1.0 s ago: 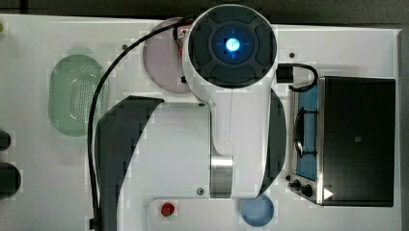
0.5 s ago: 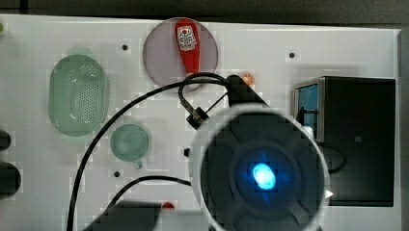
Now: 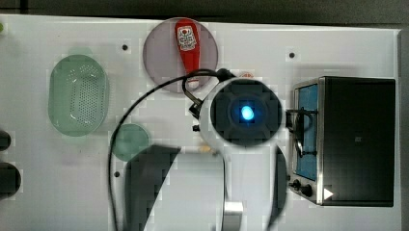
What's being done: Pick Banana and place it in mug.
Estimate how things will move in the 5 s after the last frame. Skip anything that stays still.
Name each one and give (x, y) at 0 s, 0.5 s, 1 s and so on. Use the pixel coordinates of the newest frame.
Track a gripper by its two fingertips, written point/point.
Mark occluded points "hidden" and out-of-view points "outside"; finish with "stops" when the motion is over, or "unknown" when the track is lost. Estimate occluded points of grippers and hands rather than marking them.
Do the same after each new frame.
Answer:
yellow peeled toy banana: (210, 145) hidden hidden hidden hidden hidden hidden hidden (165, 158) hidden hidden
gripper: (236, 144)/(205, 118) (232, 158)/(204, 148) (231, 134)/(203, 135) (225, 144)/(200, 149) (229, 143)/(210, 147) (226, 142)/(214, 144) (227, 141)/(215, 143) (222, 134)/(203, 138) (170, 150)/(153, 152) (138, 157)/(123, 158) (124, 143)/(110, 144)

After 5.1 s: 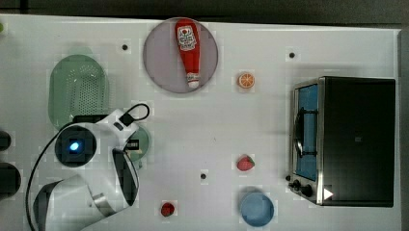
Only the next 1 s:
gripper: (126, 146)/(112, 146) (144, 156)/(118, 155) (151, 146)/(119, 143)

